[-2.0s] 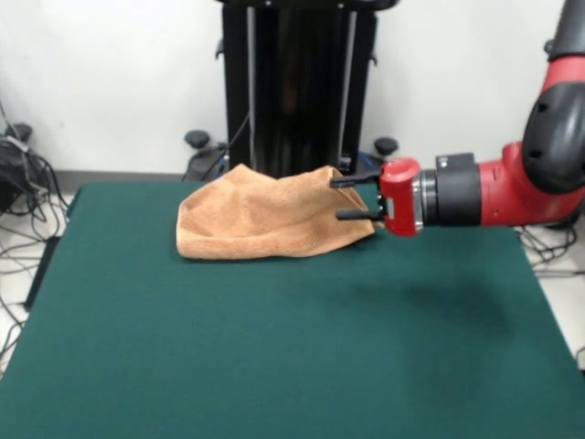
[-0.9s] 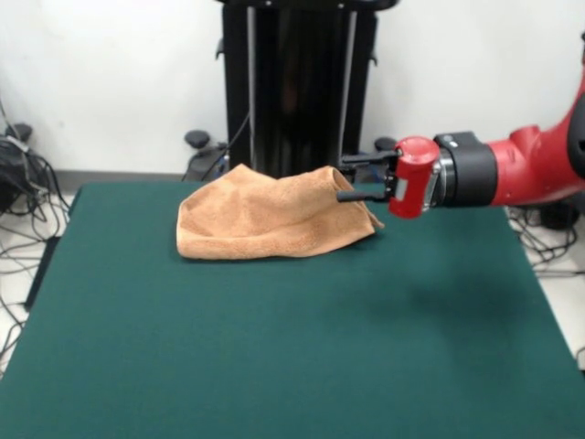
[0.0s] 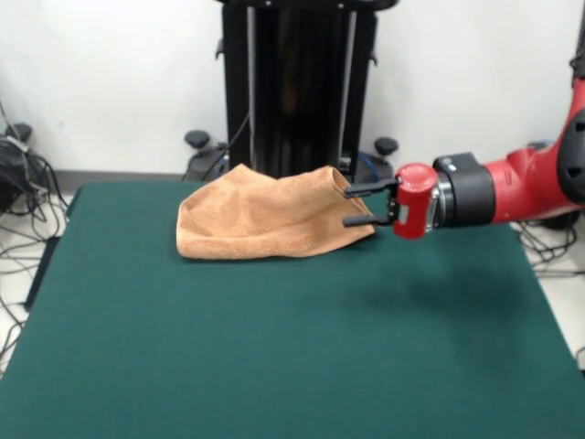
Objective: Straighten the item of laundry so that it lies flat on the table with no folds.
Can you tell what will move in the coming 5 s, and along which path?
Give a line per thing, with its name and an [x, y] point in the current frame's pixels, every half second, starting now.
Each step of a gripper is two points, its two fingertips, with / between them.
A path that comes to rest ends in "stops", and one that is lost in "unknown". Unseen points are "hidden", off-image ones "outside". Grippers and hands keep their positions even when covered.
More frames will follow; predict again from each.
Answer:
gripper: [342, 219]/[344, 199] [366, 246]/[362, 229] [399, 262]/[392, 246] [408, 243]/[399, 226] [384, 218]/[375, 199] [364, 216]/[357, 198] [349, 213]/[343, 197] [341, 205]/[337, 189] [346, 202]/[342, 187] [350, 202]/[347, 187] [356, 205]/[353, 190]

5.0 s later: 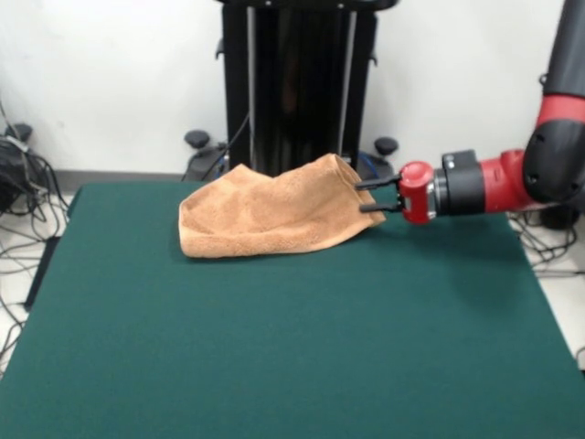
gripper: [360, 208]/[357, 193] [383, 220]/[380, 206] [397, 227]/[394, 213] [390, 227]/[387, 213] [374, 226]/[371, 213] [373, 226]/[370, 213] [373, 226]/[370, 213] [359, 225]/[358, 211] [343, 223]/[342, 210] stops

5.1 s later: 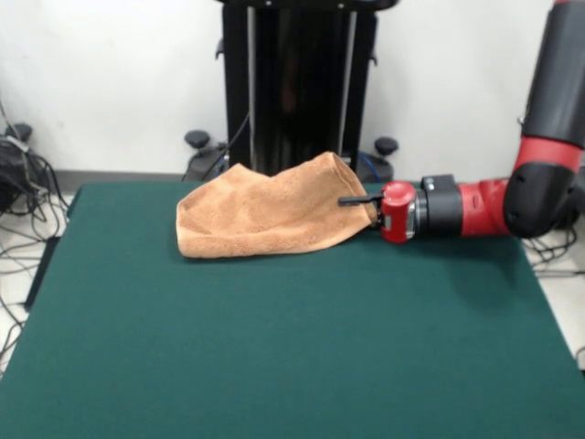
orange towel: [275, 210] [273, 209] [273, 209] [267, 211] [259, 220] [260, 230] [264, 238] [267, 246] [271, 257] [273, 265] [276, 271]
gripper: [339, 224]/[338, 208] [339, 216]/[339, 216] [338, 217]/[338, 217] [329, 218]/[329, 218] [318, 235]/[318, 235] [321, 261]/[321, 261] [327, 265]/[327, 265] [328, 266]/[328, 266] [332, 282]/[332, 282] [335, 291]/[335, 291] [340, 304]/[339, 280]

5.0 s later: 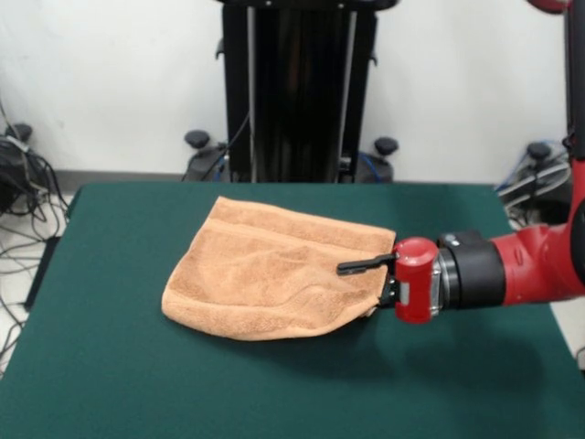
orange towel: [276, 271] [278, 273] [282, 278] [284, 285] stops
gripper: [340, 303]/[338, 278] [344, 312]/[342, 288] [369, 317]/[366, 294] [414, 303]/[411, 281] [435, 276]/[435, 249] [419, 226]/[420, 189] [350, 222]/[347, 180] [278, 247]/[265, 211] [234, 253]/[208, 226] [247, 272]/[214, 253] [276, 308]/[241, 297]

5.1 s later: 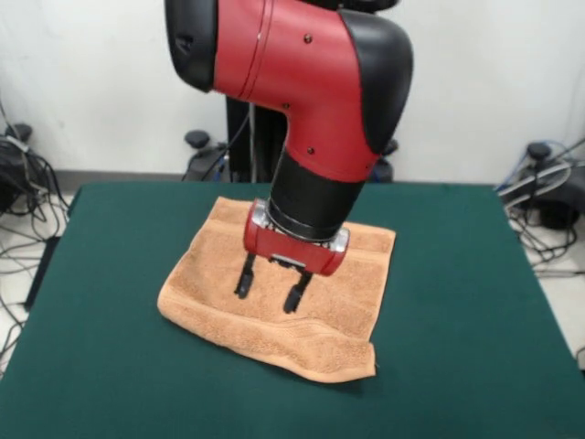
gripper: [287, 311]/[252, 301] [324, 317]/[289, 310] [326, 316]/[291, 310] [303, 315]/[269, 309] [307, 322]/[274, 318] [301, 336]/[270, 332] [282, 337]/[251, 335] [295, 337]/[265, 336] [282, 319]/[251, 317] [237, 298]/[204, 293] [213, 299]/[180, 294]

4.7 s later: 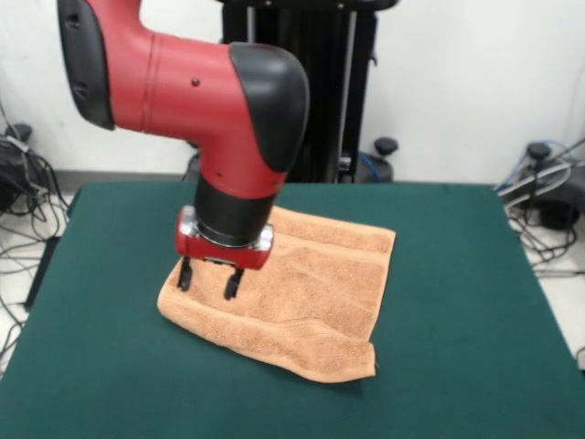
orange towel: [284, 285] [284, 285] [284, 285] [284, 286] [284, 287] [283, 289] [282, 292] [282, 293] [281, 294] [277, 297] [253, 321]
gripper: [221, 298]/[188, 292] [216, 299]/[184, 294] [223, 302]/[192, 299] [218, 320]/[189, 317] [219, 326]/[190, 323] [216, 333]/[187, 331] [213, 336]/[183, 333] [212, 337]/[183, 334] [211, 337]/[182, 335] [207, 340]/[178, 338] [160, 386]/[128, 384]

